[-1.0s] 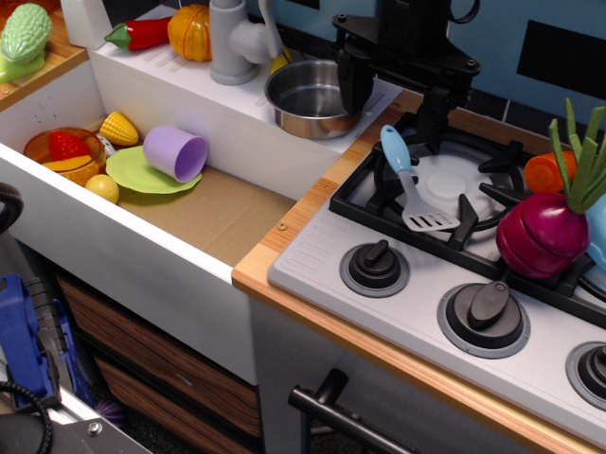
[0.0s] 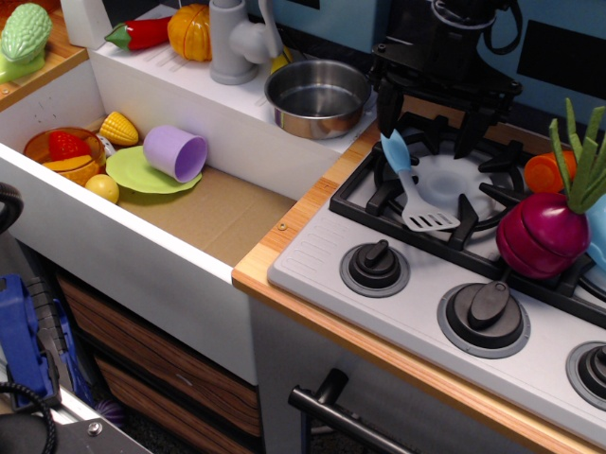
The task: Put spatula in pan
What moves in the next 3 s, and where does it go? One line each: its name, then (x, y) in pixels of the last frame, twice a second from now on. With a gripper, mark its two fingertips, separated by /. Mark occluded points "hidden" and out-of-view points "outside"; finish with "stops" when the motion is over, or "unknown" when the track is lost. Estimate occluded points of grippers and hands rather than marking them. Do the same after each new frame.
grey spatula with blue handle: (413, 185) (413, 185) (413, 185) (386, 180) (348, 133) (338, 116) (298, 78)
black robot gripper: (386, 136)/(460, 157) (371, 150)/(435, 167) (371, 182)/(420, 193) (372, 178)/(405, 184) (339, 135)/(367, 142) (331, 117)/(359, 123) (292, 81)/(319, 88)

